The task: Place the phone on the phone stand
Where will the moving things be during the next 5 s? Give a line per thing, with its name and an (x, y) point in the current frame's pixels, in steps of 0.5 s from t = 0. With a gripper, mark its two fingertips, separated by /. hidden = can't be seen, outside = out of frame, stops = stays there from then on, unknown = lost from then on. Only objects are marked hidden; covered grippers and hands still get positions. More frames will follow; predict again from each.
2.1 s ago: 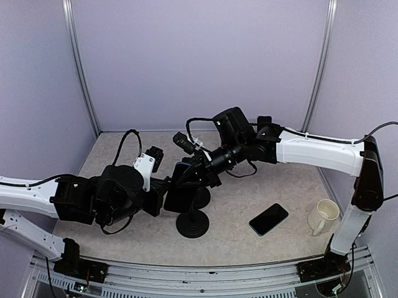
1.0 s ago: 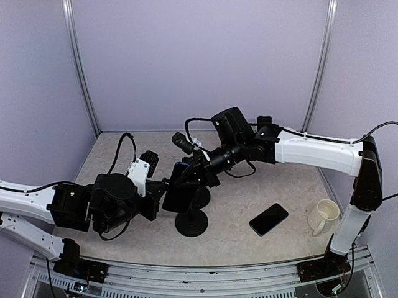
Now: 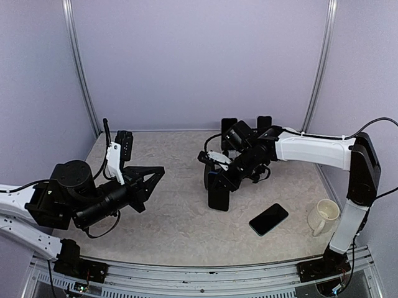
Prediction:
black phone with blue edge: (219, 191) (235, 169) (251, 147) (263, 143) (268, 142) (270, 143) (270, 143) (270, 143) (270, 142) (270, 142) (265, 149)
black round-base phone stand with clamp: (229, 177) (230, 176) (231, 176) (231, 176) (231, 176) (231, 176) (231, 178) (226, 178) (217, 180) (208, 181) (201, 180)
left gripper: (165, 171)/(163, 168) (186, 170)/(183, 164) (207, 168)/(203, 161) (220, 167)/(217, 159) (220, 170)/(217, 162) (219, 170)/(217, 161) (216, 170)/(214, 162) (207, 171)/(205, 163) (194, 178)/(191, 171) (182, 183)/(180, 177) (176, 187)/(174, 181)
right gripper: (215, 188)/(218, 184) (231, 165)/(235, 162) (248, 143)/(252, 140) (261, 138)/(265, 136) (266, 136)/(270, 134) (268, 138)/(272, 135) (268, 138)/(272, 135) (268, 138)/(272, 135) (268, 137)/(272, 135) (268, 137)/(272, 134) (263, 144)/(266, 141)

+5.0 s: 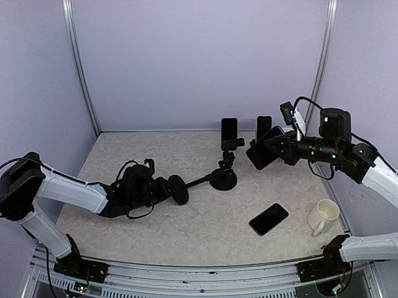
black phone with blue edge: (266, 148) (256, 157) (246, 163) (237, 164) (231, 163) (222, 161) (213, 159) (208, 160) (209, 162) (211, 164) (212, 167)
black round-base phone stand with clamp: (201, 180) (198, 180) (195, 180) (193, 180) (191, 180) (184, 182) (172, 184) (164, 184) (159, 184) (155, 184) (153, 184)
left gripper: (177, 187)/(174, 181) (174, 189)/(171, 183) (171, 191)/(168, 185) (169, 191)/(166, 186) (168, 192)/(166, 186) (164, 195)/(162, 190) (160, 200)/(157, 195) (159, 203)/(155, 198) (159, 204)/(155, 199) (159, 206)/(155, 200) (147, 197)/(130, 192)
right gripper: (264, 143)/(267, 140) (254, 152)/(257, 150) (244, 159)/(247, 156) (235, 159)/(239, 157) (227, 158)/(232, 156) (219, 156)/(224, 154) (210, 154)/(215, 151) (206, 155)/(210, 153) (207, 157)/(211, 155) (208, 159)/(212, 157) (209, 162)/(214, 160)

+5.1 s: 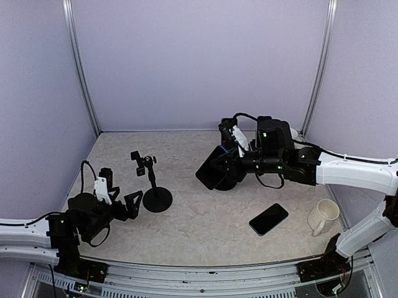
black phone with blue edge: (213, 168) (212, 170) (212, 171) (211, 172) (212, 174) (212, 175) (211, 175) (205, 167) (200, 158) (196, 153) (195, 152)
black round-base phone stand with clamp: (153, 184) (153, 184) (153, 184) (153, 184) (154, 184) (162, 185) (170, 186) stops
left gripper: (142, 192)/(119, 189) (145, 189)/(125, 181) (146, 178)/(130, 169) (149, 171)/(141, 164) (148, 168)/(145, 164) (163, 167)/(158, 162) (178, 165)/(170, 160) (162, 163)/(149, 161) (147, 160)/(128, 161) (140, 159)/(119, 162) (145, 161)/(130, 162)
right gripper: (210, 163)/(214, 161) (209, 166)/(213, 163) (210, 167)/(214, 165) (209, 168)/(213, 165) (209, 170)/(213, 168) (209, 170)/(213, 168) (208, 171)/(213, 168) (202, 162)/(207, 160) (196, 154)/(200, 151) (192, 149)/(196, 146) (191, 149)/(195, 145)

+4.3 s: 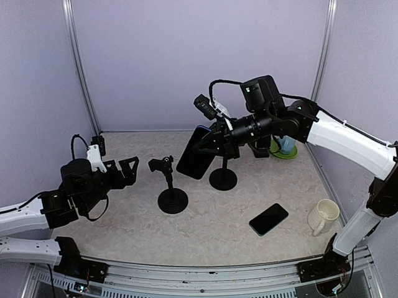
black phone with blue edge: (196, 153) (195, 152) (194, 152) (194, 152) (191, 150) (184, 150) (174, 171) (167, 188) (169, 196) (172, 203) (171, 193)
black round-base phone stand with clamp: (170, 186) (170, 186) (170, 186) (170, 186) (168, 187) (165, 191) (171, 200) (177, 209) (179, 212) (180, 216) (176, 210)
left gripper: (137, 158)/(114, 161) (143, 160)/(126, 162) (149, 162)/(137, 162) (154, 164)/(148, 162) (155, 166)/(152, 163) (152, 169)/(149, 166) (158, 179)/(155, 175) (163, 187)/(160, 182) (166, 188)/(163, 183) (168, 190)/(165, 185) (164, 185)/(161, 180)
right gripper: (192, 149)/(197, 146) (191, 149)/(195, 146) (190, 149)/(194, 145) (189, 148)/(193, 145) (186, 147)/(190, 143) (178, 147)/(183, 143) (167, 169)/(173, 165) (159, 188)/(164, 184) (161, 196)/(167, 191) (164, 203)/(169, 198) (164, 193)/(169, 189)

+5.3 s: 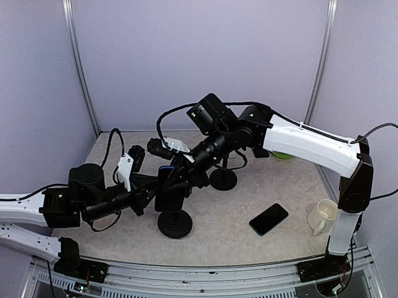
black phone with blue edge: (170, 189) (170, 188) (170, 186) (169, 185) (166, 185) (180, 173) (197, 160) (214, 153) (230, 146) (246, 140) (254, 139)
black round-base phone stand with clamp: (175, 207) (173, 208) (171, 208) (169, 210) (166, 211) (169, 189) (174, 165) (185, 173) (199, 186) (212, 198) (203, 193)
black round-base phone stand with flat holder: (225, 166) (225, 166) (225, 166) (225, 166) (225, 166) (229, 162) (233, 159) stops
left gripper: (162, 183)/(160, 178) (161, 183)/(159, 179) (160, 181)/(158, 177) (157, 181)/(155, 177) (154, 180)/(152, 176) (151, 170)/(146, 167) (149, 159)/(139, 157) (166, 156)/(156, 152) (186, 155)/(176, 147) (206, 153)/(197, 142) (214, 161)/(206, 149)
right gripper: (164, 188)/(169, 184) (163, 187)/(169, 183) (162, 186)/(168, 181) (160, 184)/(166, 180) (158, 184)/(163, 179) (173, 171)/(179, 167) (192, 157)/(197, 153) (209, 149)/(213, 146) (225, 142)/(230, 139) (242, 136)/(246, 133) (251, 134)/(255, 132)

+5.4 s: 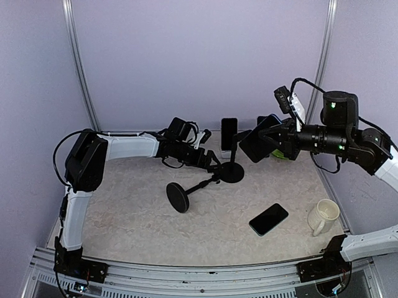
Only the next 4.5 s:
left gripper: (221, 166)/(213, 153) (223, 163)/(213, 150) (219, 162)/(210, 149) (213, 161)/(204, 148) (211, 161)/(201, 149) (204, 159)/(194, 148) (206, 159)/(196, 148) (208, 164)/(199, 153) (211, 169)/(205, 163) (211, 169)/(206, 165)

